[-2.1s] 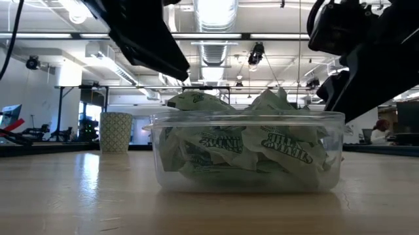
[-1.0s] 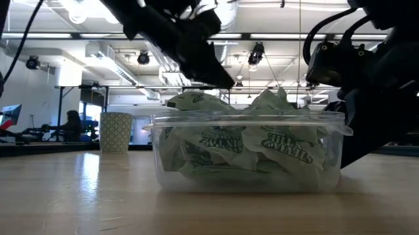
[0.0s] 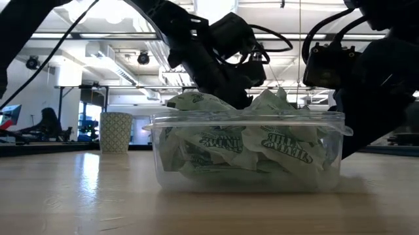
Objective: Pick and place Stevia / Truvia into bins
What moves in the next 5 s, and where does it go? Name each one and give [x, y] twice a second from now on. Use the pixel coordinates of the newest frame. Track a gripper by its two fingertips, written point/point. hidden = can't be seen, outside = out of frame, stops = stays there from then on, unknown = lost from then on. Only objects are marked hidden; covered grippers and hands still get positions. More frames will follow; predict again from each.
crumpled green Stevia packet: hidden hidden hidden [228, 31] [221, 44] [229, 67] [237, 91] [244, 109] hidden hidden hidden
robot's left gripper: [253, 142]/[256, 142] [251, 154]/[254, 155] [243, 144]/[243, 144] [231, 34]/[231, 34] [223, 55]/[223, 55] [220, 90]/[219, 89] [203, 89]/[194, 69] [166, 59]/[159, 40] [131, 109]/[131, 100] [135, 115]/[135, 104] [136, 116]/[135, 105]
robot's right gripper: [322, 167]/[318, 169] [321, 166]/[318, 168] [322, 166]/[318, 168] [323, 169]/[319, 170] [319, 168]/[316, 169] [318, 168]/[316, 168] [318, 168]/[315, 168] [308, 147]/[308, 147] [276, 70]/[275, 70] [277, 86]/[273, 91] [273, 57]/[262, 75]

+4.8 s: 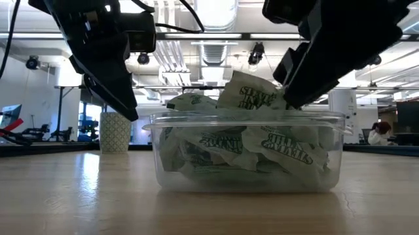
robot's left gripper: [135, 116]/[134, 106] [145, 109]/[144, 97] [186, 77]/[187, 60] [179, 81]/[180, 62] [174, 86]/[175, 68] [173, 87]/[174, 70] [174, 86]/[175, 69] [172, 88]/[172, 70] [194, 54]/[195, 29] outside outside
robot's right gripper: [287, 101]/[277, 111] [278, 90]/[273, 94] [297, 132]/[299, 130] [292, 156]/[294, 153] [298, 167]/[298, 166] [298, 111]/[298, 111] [286, 54]/[286, 54] [261, 84]/[257, 94] [255, 30]/[250, 47] outside outside

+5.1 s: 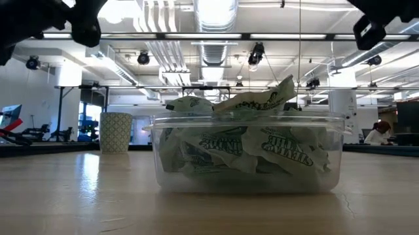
robot's left gripper: outside outside outside [106, 35]/[87, 20] [114, 29]/[104, 17] [97, 24]/[79, 13] [94, 35]/[75, 30] [94, 52]/[75, 49] [95, 58]/[76, 56] [96, 65]/[77, 64] [96, 72]/[77, 71]
robot's right gripper: outside [346, 11]/[342, 17] [333, 49]/[331, 53] [330, 59]/[328, 62] [330, 62]/[328, 65] stops

